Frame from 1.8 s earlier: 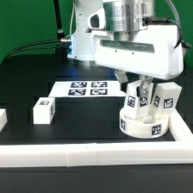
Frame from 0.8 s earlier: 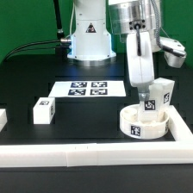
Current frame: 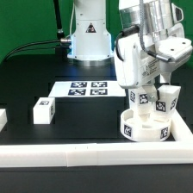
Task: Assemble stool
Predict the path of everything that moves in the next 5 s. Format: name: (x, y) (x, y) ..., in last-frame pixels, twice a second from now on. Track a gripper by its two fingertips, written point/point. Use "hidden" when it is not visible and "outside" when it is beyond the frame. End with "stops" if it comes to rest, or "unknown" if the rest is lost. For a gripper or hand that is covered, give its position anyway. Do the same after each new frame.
white stool leg: (164, 104) (168, 105) stops
gripper: (164, 93)/(156, 99) (166, 91)/(153, 101) (174, 76)/(162, 86) (163, 78)/(168, 85) (157, 77)/(177, 81) (147, 78)/(182, 77) (150, 78)/(186, 75) (149, 85)/(180, 80) (149, 89)/(176, 82) (151, 98)/(178, 91) (159, 97)/(173, 94)

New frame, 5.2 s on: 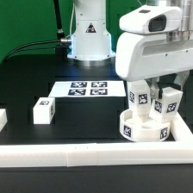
round white stool seat: (145, 126) (146, 126) (147, 128) (148, 130) stops
white stool leg: (166, 105) (166, 106) (165, 106) (163, 107) (163, 108) stops
white stool leg: (139, 99) (140, 99) (138, 100) (136, 102) stops
gripper: (159, 97)/(173, 94) (158, 96)/(175, 94) (157, 96)/(175, 97) (156, 95)/(172, 99) (159, 95)/(169, 100) (165, 94)/(164, 99) (167, 95)/(162, 100) (167, 91)/(163, 96) (172, 78)/(166, 86) (153, 76)/(172, 83) (147, 77)/(176, 80)

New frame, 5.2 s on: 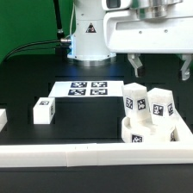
round white stool seat: (148, 131) (148, 131) (148, 131) (148, 131) (148, 131) (148, 131) (143, 130) (143, 130) (145, 129) (147, 129) (147, 128)
white stool leg: (161, 107) (161, 107) (161, 107) (161, 107) (161, 107) (161, 107) (158, 108) (160, 108) (164, 109) (168, 109) (172, 109)
white stool leg: (136, 103) (136, 103) (136, 103) (136, 103) (136, 103) (136, 103) (133, 103) (133, 103) (135, 103) (138, 102) (141, 101)
gripper: (144, 76)/(179, 77) (141, 81)/(180, 80) (159, 85)/(191, 80) (158, 91)/(185, 84) (149, 100)/(175, 93) (152, 99)/(172, 94) (156, 100)/(169, 96) (154, 99)/(171, 97) (157, 97)/(175, 99) (159, 96)/(174, 100) (163, 96)/(174, 101)

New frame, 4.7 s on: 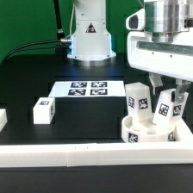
round white stool seat: (148, 130) (147, 126) (145, 122) (144, 119) (143, 124) stops
white stool leg: (170, 109) (173, 109) (171, 110) (171, 110) (166, 109) stops
white stool leg: (139, 103) (143, 99) (148, 95) (151, 93) (141, 97) (139, 98) stops
gripper: (161, 96)/(175, 100) (167, 96)/(174, 100) (172, 96)/(171, 101) (174, 96)/(170, 101) (172, 83)/(167, 91) (160, 65)/(157, 69) (146, 66)/(148, 70) (104, 66)/(109, 69) (91, 68)/(102, 71) (83, 68)/(94, 69) (54, 66)/(74, 67)

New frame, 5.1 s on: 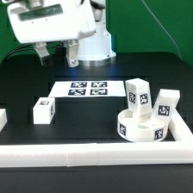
gripper: (48, 65)/(68, 66) (47, 65)/(68, 66) (31, 65)/(58, 67) (24, 82)/(59, 80) (22, 86)/(56, 84) (24, 101)/(57, 100) (25, 103)/(56, 102) (20, 108)/(51, 107) (23, 107)/(53, 107) (28, 107)/(58, 106) (26, 112)/(55, 112)

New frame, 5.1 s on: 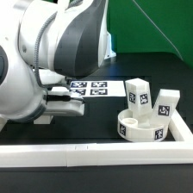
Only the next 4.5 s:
white stool leg: (44, 110) (44, 105) (44, 100) (44, 95) (58, 93) (73, 90) (92, 86) (111, 87) (121, 89) (130, 92)
gripper: (30, 113)/(53, 113) (34, 113)/(48, 113) (40, 89)/(56, 90) (35, 96)/(51, 97) (56, 84)/(74, 86) (55, 87)/(73, 89) (84, 78)/(103, 79) (89, 81)/(108, 82) (110, 82)/(130, 83) (123, 86)/(142, 86)

